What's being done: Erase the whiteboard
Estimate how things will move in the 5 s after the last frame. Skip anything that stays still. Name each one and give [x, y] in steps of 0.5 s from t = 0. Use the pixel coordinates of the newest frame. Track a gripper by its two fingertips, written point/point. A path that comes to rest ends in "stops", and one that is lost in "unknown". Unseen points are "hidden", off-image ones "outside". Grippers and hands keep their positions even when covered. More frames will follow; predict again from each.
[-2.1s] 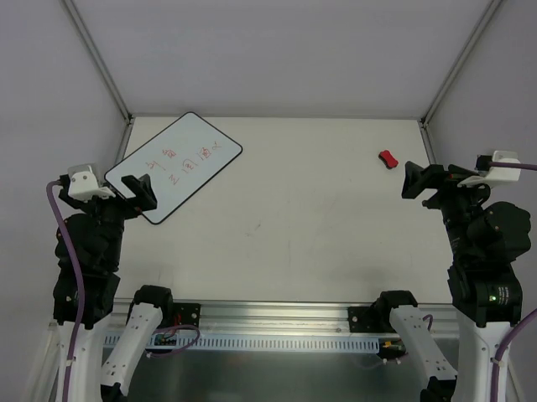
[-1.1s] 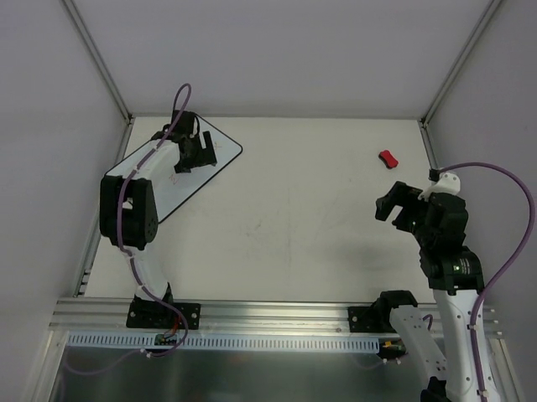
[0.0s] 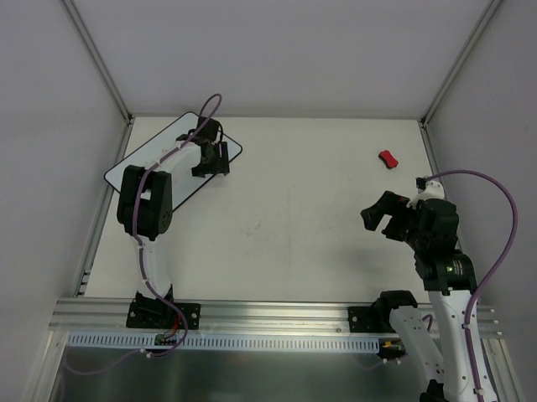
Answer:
whiteboard: [174, 165] [190, 172] [214, 186] [253, 219] stops
red eraser: [388, 159] [388, 159] [388, 159] [388, 159] [388, 159] [388, 159] [387, 159] [386, 158] [385, 158] [368, 162] [327, 171]
left gripper: [224, 142]/[211, 146] [238, 151]/[228, 152] [262, 167]/[255, 166] [309, 193]/[299, 191] [302, 166]/[283, 166] [275, 171]/[257, 171] [270, 177]/[253, 177] [269, 181]/[252, 181] [267, 183]/[251, 183] [256, 182]/[241, 183] [231, 177]/[218, 181]
right gripper: [368, 229]/[385, 234] [371, 225]/[387, 231] [374, 216]/[390, 223] [379, 186]/[394, 193] [383, 156]/[398, 161] [382, 153]/[397, 158] [379, 155]/[394, 159] [377, 158]/[393, 161] [377, 156]/[393, 159] [362, 160]/[375, 161] [320, 170]/[333, 169]

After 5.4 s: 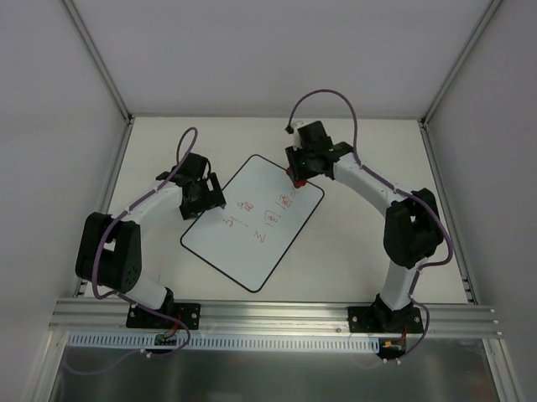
whiteboard: [253, 219] [256, 220] [260, 221] [286, 225] [290, 225] stops
red eraser: [296, 178] [281, 205] [280, 219] [279, 216] [275, 213] [288, 210] [272, 216] [280, 223] [298, 232] [292, 236] [312, 239]
left gripper: [213, 173]/[201, 180] [211, 188]/[203, 193] [219, 209]/[213, 212] [238, 227]/[234, 229] [242, 228]/[239, 231] stops
right gripper: [290, 178]/[303, 174] [276, 206]/[288, 202] [274, 220]/[286, 216] [273, 217]/[286, 213] [268, 214]/[281, 211] [282, 211]/[295, 209] [265, 217]/[279, 215] [273, 224]/[287, 222] [291, 233]/[305, 231] [285, 237]/[298, 235] [304, 239]/[318, 239]

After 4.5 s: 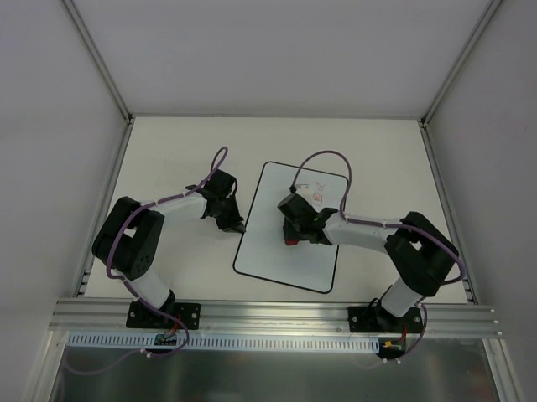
red eraser: [291, 236] [313, 240] [314, 217] [313, 210] [315, 222] [313, 202] [314, 192] [322, 182] [316, 190] [325, 190] [302, 192]
right gripper: [284, 237]/[298, 235] [305, 239]/[320, 240] [307, 214]/[321, 217] [305, 207]/[320, 209] [308, 219]/[322, 222] [305, 199]/[320, 201] [307, 189]/[320, 191] [315, 177]/[328, 181] [309, 186]/[323, 189] [318, 186]/[332, 189] [295, 188]/[309, 191]

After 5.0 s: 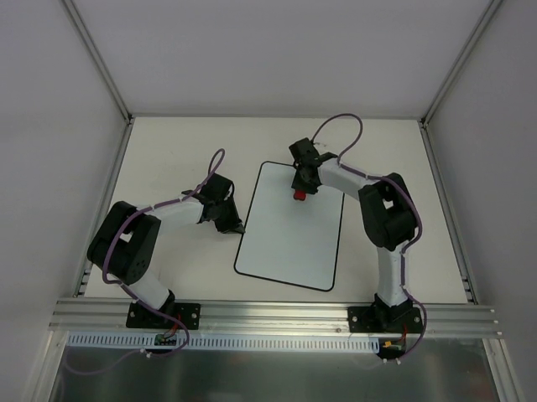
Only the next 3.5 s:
red eraser: [300, 192] [329, 196] [291, 199] [360, 175] [391, 194] stops
left gripper: [245, 229]/[242, 233] [245, 229]/[242, 233] [244, 229]/[241, 233] [243, 229]/[240, 233] [242, 229]/[239, 233] [237, 190]/[223, 194] [197, 148]/[176, 145] [164, 136]/[141, 125]
right gripper: [294, 188]/[307, 191] [322, 192]/[336, 197] [284, 197]/[298, 199] [353, 171]/[367, 175] [386, 188]/[399, 194] [389, 174]/[403, 180] [414, 172]/[431, 181] [427, 183]/[446, 193]

